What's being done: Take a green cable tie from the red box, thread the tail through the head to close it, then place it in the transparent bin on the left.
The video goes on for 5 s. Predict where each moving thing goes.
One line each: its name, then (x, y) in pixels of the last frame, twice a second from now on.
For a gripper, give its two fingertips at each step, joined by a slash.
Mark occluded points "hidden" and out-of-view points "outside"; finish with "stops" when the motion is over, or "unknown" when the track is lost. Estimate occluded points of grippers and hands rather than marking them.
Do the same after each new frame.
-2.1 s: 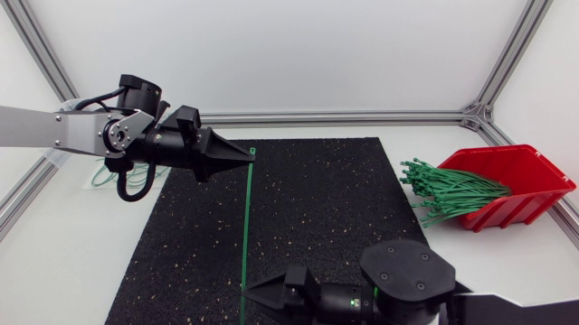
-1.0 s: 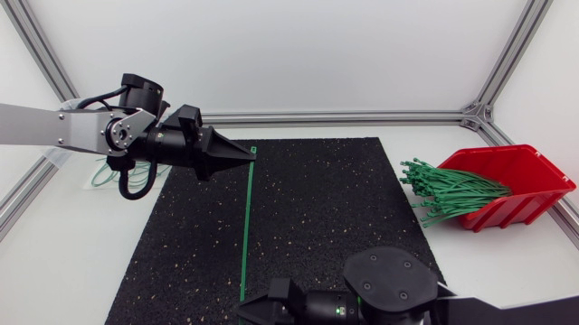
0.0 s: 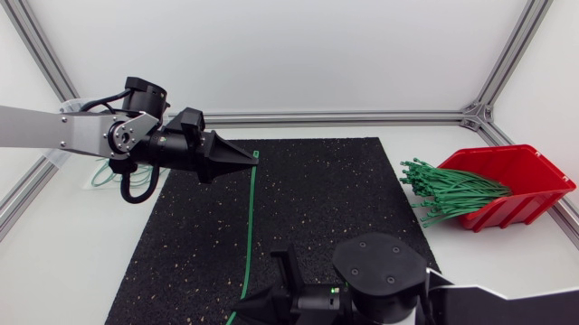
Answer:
green cable tie: (250, 241) (252, 244) (255, 247) (258, 243) (261, 224) (267, 216) (273, 199) (274, 198) (277, 199) (280, 200) (282, 201)
robot's left gripper: (259, 166)/(259, 165) (261, 171)/(261, 171) (263, 174)/(263, 174) (264, 179)/(264, 179) (275, 164)/(275, 164) (271, 168)/(271, 168) (269, 157)/(269, 157) (270, 160)/(270, 160) (272, 158)/(272, 158) (275, 150)/(276, 150) (275, 150)/(275, 150)
robot's right gripper: (230, 307)/(230, 307) (232, 310)/(232, 310) (244, 318)/(244, 318) (247, 302)/(247, 302) (231, 241)/(231, 241) (235, 211)/(235, 211) (245, 181)/(245, 181) (243, 170)/(243, 170) (247, 175)/(247, 175) (248, 174)/(248, 174) (252, 178)/(252, 178)

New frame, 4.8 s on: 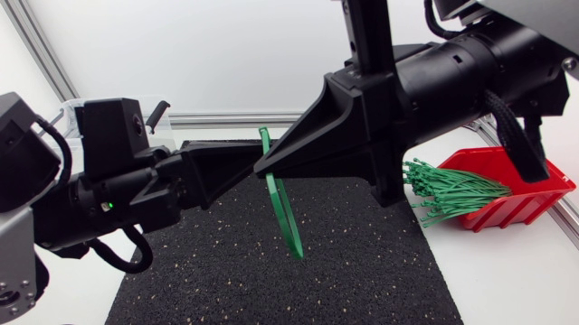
green cable tie: (281, 199) (283, 203) (285, 202) (286, 204) (289, 213) (293, 224) (294, 224) (290, 218) (290, 227) (293, 240) (295, 247)
robot's left gripper: (276, 151)/(276, 151) (278, 154)/(278, 154) (279, 154)/(279, 154) (281, 157)/(282, 157) (282, 158)/(282, 158) (290, 181)/(290, 181) (286, 181)/(286, 181) (279, 178)/(279, 178) (286, 199)/(286, 199) (291, 211)/(291, 212) (293, 217)/(293, 217)
robot's right gripper: (250, 173)/(250, 173) (252, 178)/(252, 178) (253, 174)/(253, 174) (253, 177)/(253, 177) (258, 172)/(258, 172) (260, 172)/(260, 172) (259, 169)/(262, 174) (255, 138)/(281, 191) (278, 124)/(304, 189) (280, 150)/(298, 200) (280, 167)/(290, 192)

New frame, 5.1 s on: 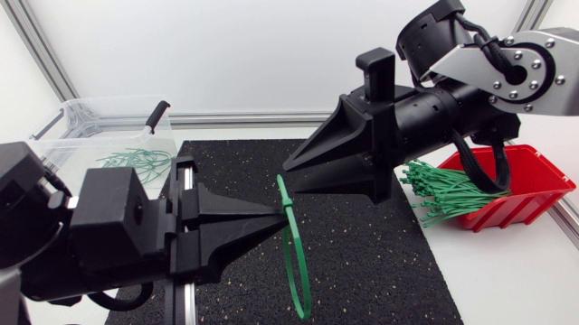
green cable tie: (295, 248) (296, 252) (296, 252) (295, 249) (295, 249) (293, 252) (297, 254) (305, 260) (258, 200) (151, 85) (125, 96)
robot's left gripper: (294, 220)/(294, 220) (295, 223)/(295, 224) (295, 224)/(295, 224) (293, 221)/(293, 221) (293, 221)/(293, 221) (294, 222)/(294, 222) (296, 226)/(296, 226) (309, 255)/(309, 256) (267, 194)/(267, 195) (151, 84)/(151, 84) (78, 44)/(79, 44)
robot's right gripper: (280, 168)/(289, 191) (279, 178)/(283, 188) (282, 178)/(284, 183) (284, 173)/(288, 183) (274, 186)/(279, 197) (271, 194)/(274, 199) (273, 194)/(273, 195) (266, 197)/(266, 197) (276, 172)/(301, 206) (326, 187)/(363, 193) (343, 192)/(382, 193)

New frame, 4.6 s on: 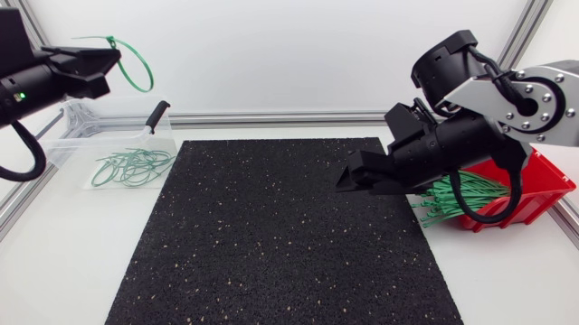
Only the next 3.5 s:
green cable tie: (127, 60) (124, 105) (121, 151) (120, 170) stops
robot's left gripper: (121, 55)/(121, 55) (86, 63)/(87, 63) (103, 144)/(123, 141) (64, 93)/(107, 88) (72, 126)/(120, 124) (64, 160)/(115, 160) (59, 177)/(112, 177) (67, 198)/(118, 199)
robot's right gripper: (329, 190)/(367, 194) (345, 195)/(385, 196) (353, 202)/(394, 201) (386, 187)/(430, 185) (454, 190)/(507, 190) (486, 193)/(547, 195) (470, 191)/(527, 192) (452, 196)/(504, 195)

